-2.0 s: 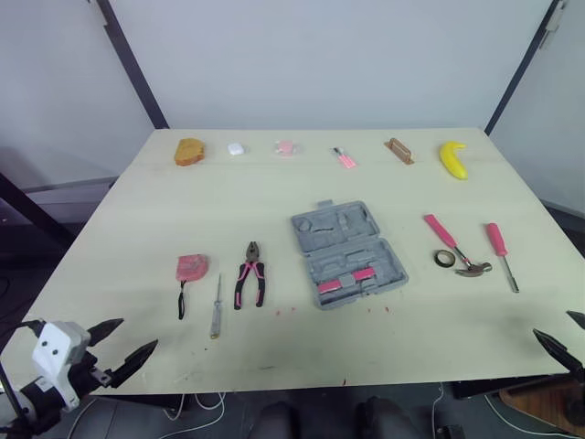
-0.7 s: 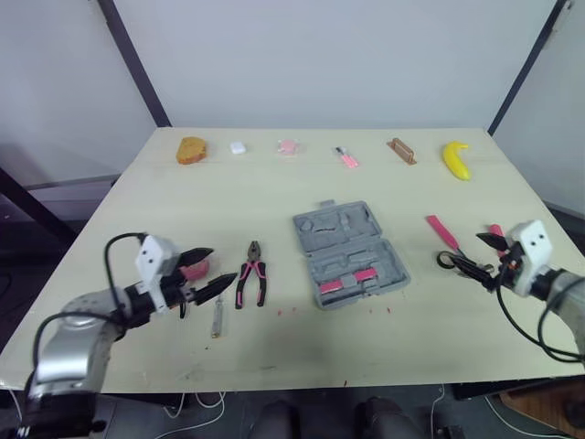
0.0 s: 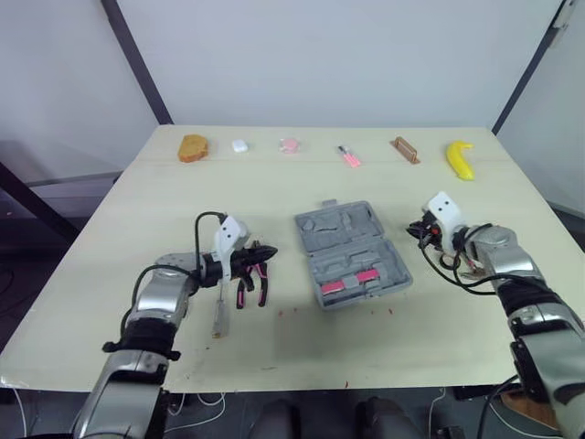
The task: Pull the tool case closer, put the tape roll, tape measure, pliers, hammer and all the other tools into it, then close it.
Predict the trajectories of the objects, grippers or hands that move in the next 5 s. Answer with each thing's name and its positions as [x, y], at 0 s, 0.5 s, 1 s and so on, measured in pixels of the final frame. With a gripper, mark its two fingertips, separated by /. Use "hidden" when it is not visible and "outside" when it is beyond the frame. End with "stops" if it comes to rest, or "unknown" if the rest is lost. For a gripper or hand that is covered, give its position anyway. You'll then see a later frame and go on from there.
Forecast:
grey tool case: [350, 254] [350, 254] [349, 255] [347, 255] [344, 256] [342, 258] [342, 272] [342, 294] [342, 313] [343, 318] [344, 323]
left gripper: [277, 249]/[278, 251] [286, 255]/[286, 256] [288, 257]/[288, 258] [292, 259]/[292, 260] [297, 259]/[297, 260] [299, 258]/[299, 261] [300, 268]/[299, 271] [299, 286]/[299, 287] [299, 301]/[299, 302] [299, 305]/[299, 306] [299, 309]/[299, 311]
right gripper: [406, 230]/[409, 227] [389, 228]/[391, 226] [383, 232]/[385, 230] [379, 235]/[381, 233] [377, 237]/[379, 236] [375, 240]/[377, 239] [377, 257]/[378, 256] [380, 283]/[381, 282] [383, 304]/[383, 303] [384, 308]/[384, 307] [385, 312]/[385, 311]

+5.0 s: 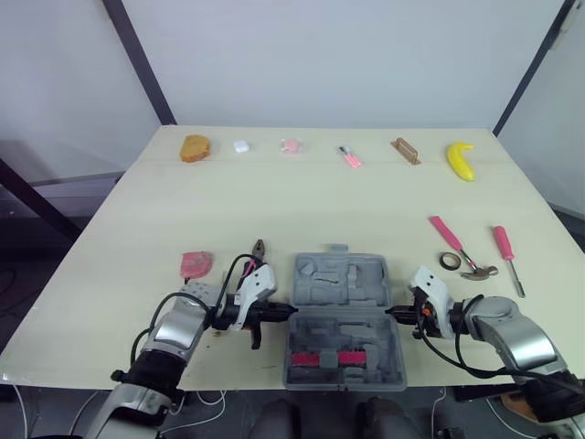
grey tool case: [344, 323] [344, 326] [343, 334] [343, 342] [343, 347] stops
left gripper: [299, 309]/[299, 311] [298, 314]/[298, 315] [297, 321]/[297, 322] [296, 328]/[296, 329] [295, 332]/[295, 334] [295, 332]/[295, 334] [293, 331]/[293, 332] [273, 318]/[273, 320] [211, 295]/[217, 299] [129, 310]/[161, 327] [154, 293]/[181, 316]
right gripper: [385, 312]/[385, 311] [384, 314]/[384, 313] [385, 321]/[385, 320] [386, 329]/[386, 328] [387, 334]/[387, 333] [387, 334]/[387, 333] [391, 334]/[391, 333] [420, 326]/[420, 324] [480, 306]/[488, 301] [536, 326]/[572, 310] [522, 309]/[555, 291]

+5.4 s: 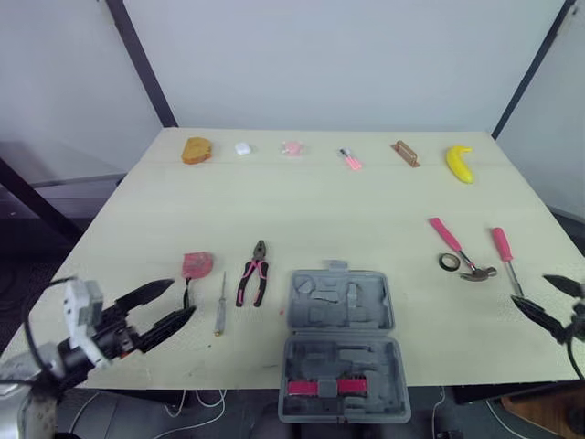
left gripper: [175, 280]/[197, 306] [249, 265]/[262, 308] [282, 256]/[290, 306] [287, 262]/[293, 316] [262, 270]/[274, 319] [232, 277]/[250, 320] [201, 284]/[227, 320] [203, 282]/[228, 318] [204, 281]/[229, 316] [205, 281]/[229, 315] [210, 279]/[233, 314]
right gripper: [510, 295]/[542, 275] [459, 279]/[472, 247] [454, 288]/[457, 256] [449, 278]/[450, 259] [405, 281]/[407, 265] [353, 288]/[355, 274] [301, 294]/[303, 282] [298, 294]/[301, 282] [297, 295]/[300, 282] [297, 296]/[301, 279] [299, 292]/[301, 276]

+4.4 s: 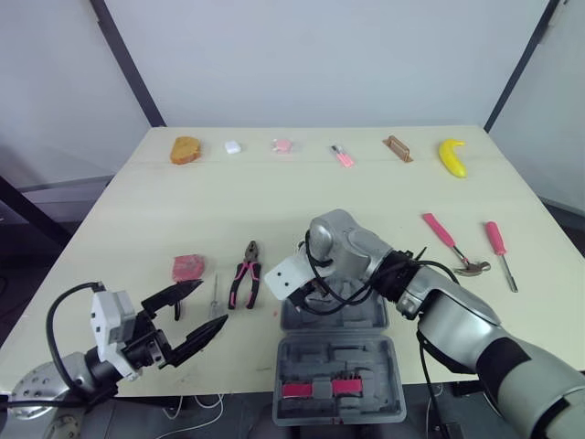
left gripper: [204, 281]/[229, 315] [208, 281]/[232, 315] [217, 274]/[238, 310] [220, 272]/[239, 310] [219, 275]/[238, 312] [198, 283]/[220, 314] [163, 295]/[191, 315] [137, 304]/[171, 314] [150, 296]/[184, 302] [163, 288]/[197, 290] [175, 295]/[202, 295]
right gripper: [296, 296]/[300, 280] [301, 295]/[303, 277] [290, 280]/[291, 269] [288, 279]/[288, 275] [292, 284]/[292, 281] [345, 283]/[346, 280] [431, 283]/[435, 280] [495, 284]/[501, 278] [471, 292]/[480, 274] [447, 301]/[460, 270] [427, 308]/[439, 267]

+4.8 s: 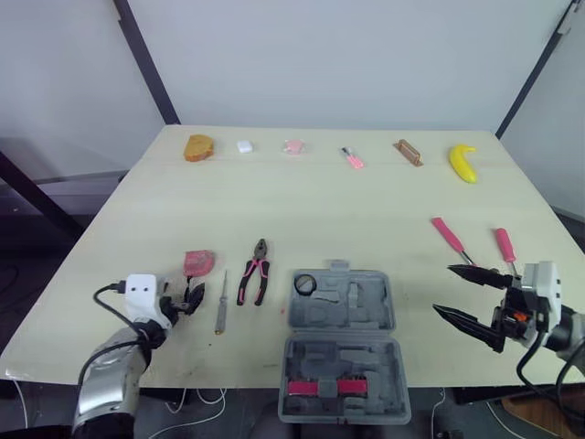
pink tape measure: [198, 264] [197, 291] [195, 317] [190, 337] [191, 339] [193, 337] [192, 338] [192, 339] [218, 313] [297, 267] [365, 263]
left gripper: [171, 283]/[205, 283] [181, 313]/[197, 314] [188, 343]/[190, 344] [184, 365]/[188, 366] [177, 361]/[192, 371] [162, 348]/[188, 380] [172, 338]/[194, 368] [182, 329]/[201, 357] [214, 297]/[226, 329] [297, 248]/[299, 287] [367, 244]/[366, 284]
right gripper: [432, 305]/[447, 267] [419, 312]/[427, 267] [407, 318]/[410, 268] [405, 329]/[401, 274] [403, 341]/[394, 283] [402, 335]/[396, 279] [399, 329]/[392, 273] [395, 323]/[387, 267] [391, 315]/[385, 262] [384, 302]/[387, 267] [379, 292]/[384, 278]

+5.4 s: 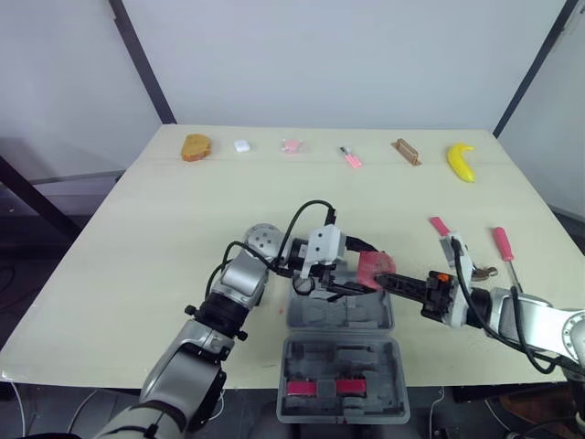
pink tape measure: [376, 271] [389, 289] [430, 339] [421, 344] [426, 346] [426, 346] [426, 346] [429, 344] [441, 338] [403, 290] [376, 283]
left gripper: [379, 252]/[378, 291] [362, 248]/[359, 294] [334, 285]/[318, 340] [333, 290]/[318, 348] [329, 290]/[315, 348] [318, 289]/[303, 350] [297, 289]/[284, 351] [298, 289]/[285, 352] [298, 288]/[286, 350] [263, 268]/[270, 324] [259, 267]/[264, 320]
right gripper: [376, 282]/[374, 277] [391, 299]/[390, 295] [432, 349]/[431, 346] [427, 354]/[425, 350] [448, 355]/[447, 343] [429, 366]/[431, 320] [423, 369]/[423, 325] [421, 365]/[423, 324] [438, 358]/[438, 321] [403, 307]/[401, 272] [378, 297]/[377, 266]

